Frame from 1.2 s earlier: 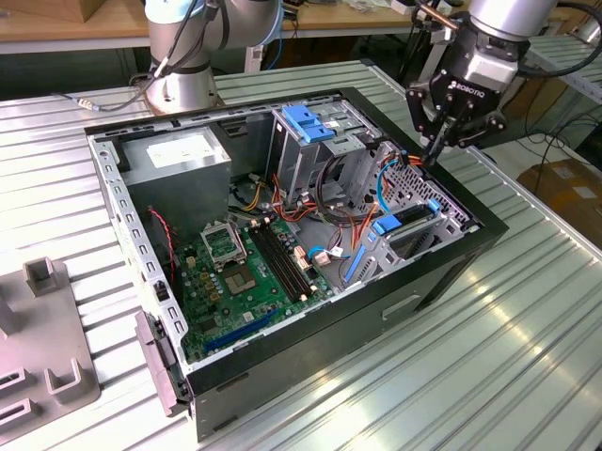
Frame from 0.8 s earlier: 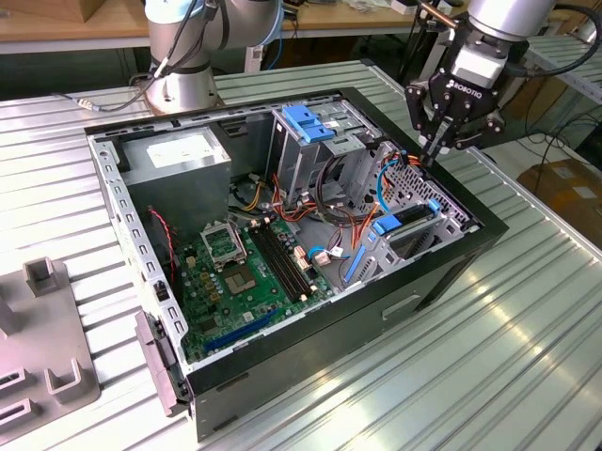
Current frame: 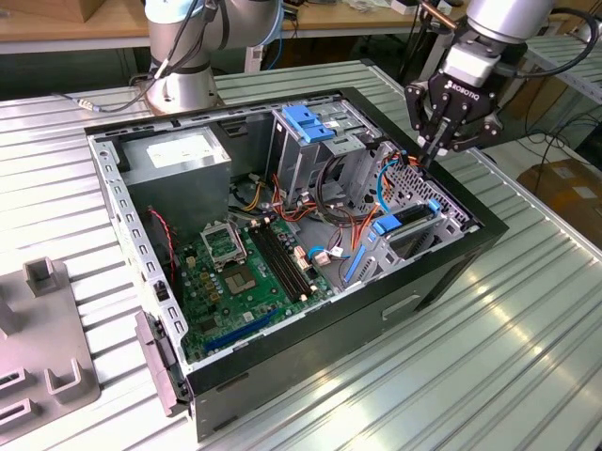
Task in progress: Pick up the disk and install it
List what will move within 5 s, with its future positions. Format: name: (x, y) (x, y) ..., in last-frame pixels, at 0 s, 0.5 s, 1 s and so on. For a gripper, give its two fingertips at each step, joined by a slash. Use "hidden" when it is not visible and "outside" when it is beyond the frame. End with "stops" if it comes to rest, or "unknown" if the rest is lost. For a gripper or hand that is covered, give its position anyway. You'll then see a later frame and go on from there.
black SATA power connector: (421, 164) (420, 165) (419, 167) (417, 168) (417, 168) (416, 169) (416, 169) (415, 170) (415, 170) (416, 173) (417, 176)
gripper: (424, 158)/(428, 161) (422, 159)/(426, 162) (422, 160)/(426, 162) (421, 161)/(425, 163) (420, 161)/(424, 164) (420, 162)/(423, 164) (418, 163)/(422, 165) (417, 163)/(421, 166) (418, 165)/(422, 167) (419, 167)/(422, 170) (422, 172)/(425, 174)

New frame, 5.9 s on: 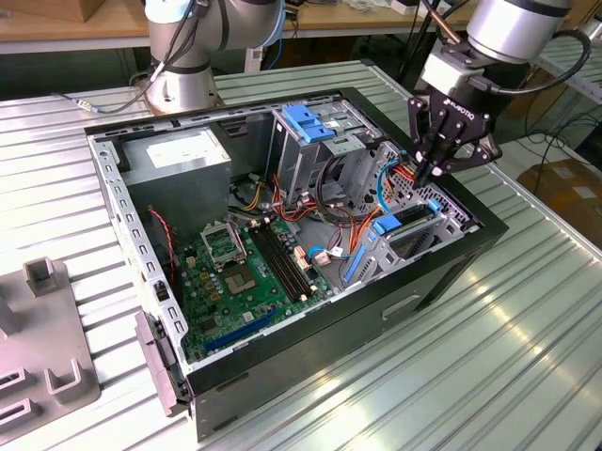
black SATA power connector: (418, 181) (421, 185) (424, 189) (426, 193) (426, 196) (422, 197) (420, 197) stops
gripper: (423, 177)/(426, 180) (429, 184)/(433, 187) (433, 187)/(436, 191) (433, 188)/(437, 191) (432, 190)/(435, 193) (428, 192)/(432, 195) (425, 191)/(428, 195) (424, 193)/(427, 196) stops

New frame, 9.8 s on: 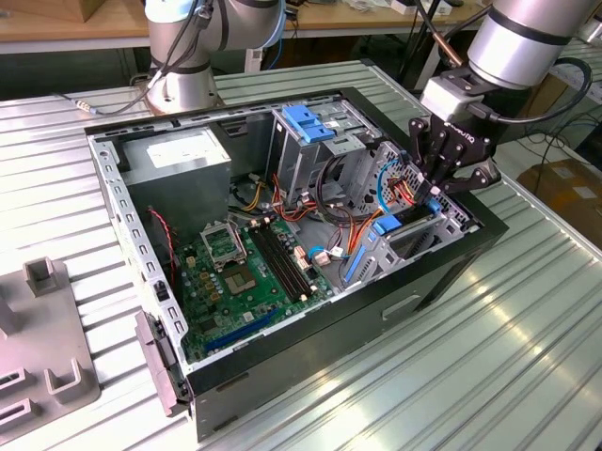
gripper: (424, 197)/(425, 197) (424, 197)/(425, 197) (424, 197)/(425, 197) (426, 195)/(426, 195) (430, 188)/(430, 188) (428, 187)/(428, 187) (434, 174)/(434, 175) (432, 166)/(433, 167) (425, 159)/(425, 159) (420, 155)/(421, 155) (416, 151)/(416, 151)

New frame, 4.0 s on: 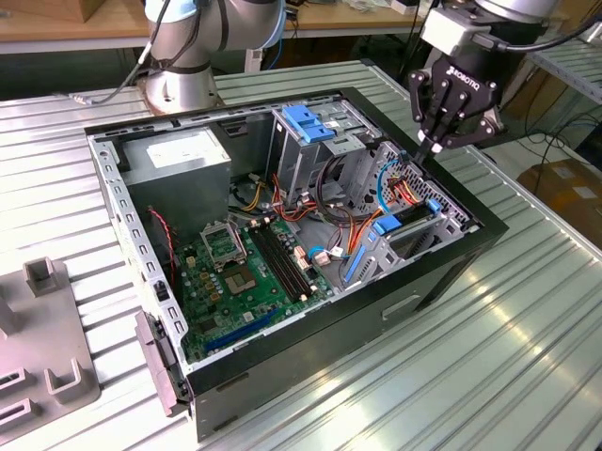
gripper: (425, 159)/(425, 159) (420, 155)/(421, 155) (416, 151)/(416, 151) (410, 149)/(411, 150) (402, 150)/(410, 156) (400, 147)/(407, 153) (400, 147)/(407, 153) (400, 147)/(407, 153) (400, 145)/(408, 151) (399, 149)/(407, 155) (401, 154)/(408, 159)

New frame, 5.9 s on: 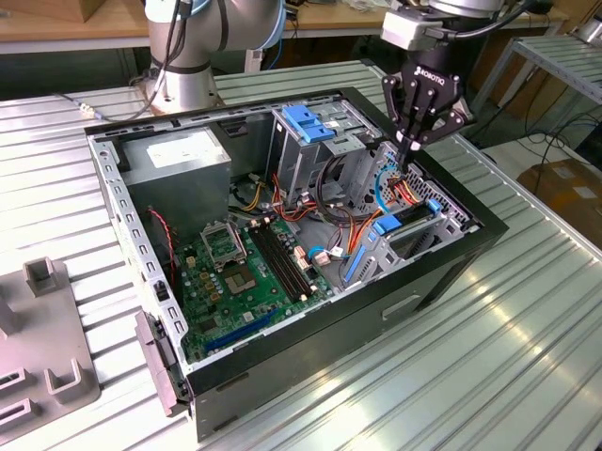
blue SATA data cable: (382, 180) (383, 184) (383, 187) (384, 188) (384, 188) (384, 188) (385, 190) (385, 191) stops
gripper: (407, 160)/(407, 160) (407, 164)/(411, 167) (407, 179)/(416, 184) (409, 182)/(413, 184) (409, 182)/(413, 184) (409, 182)/(413, 184) (408, 183)/(412, 185) (407, 187)/(410, 189) (412, 194)/(416, 196) (411, 198)/(415, 200) (412, 199)/(416, 202)

